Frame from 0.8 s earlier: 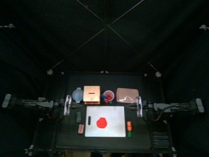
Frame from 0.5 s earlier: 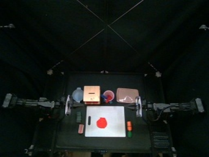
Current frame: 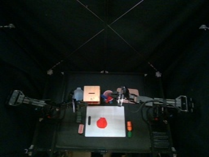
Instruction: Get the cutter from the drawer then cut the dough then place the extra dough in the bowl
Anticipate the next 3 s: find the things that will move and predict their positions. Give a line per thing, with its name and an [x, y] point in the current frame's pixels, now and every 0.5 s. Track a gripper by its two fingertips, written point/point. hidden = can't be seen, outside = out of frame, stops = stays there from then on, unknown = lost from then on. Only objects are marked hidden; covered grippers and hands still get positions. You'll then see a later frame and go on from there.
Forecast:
left gripper: [88, 105]/[88, 104] [90, 106]/[89, 104] [92, 106]/[90, 104] [93, 105]/[91, 104] [93, 103]/[91, 102] [93, 103]/[92, 103] [93, 105]/[92, 104]
right gripper: [109, 94]/[109, 99] [95, 89]/[99, 96] [94, 89]/[97, 96] [92, 90]/[95, 96] stops

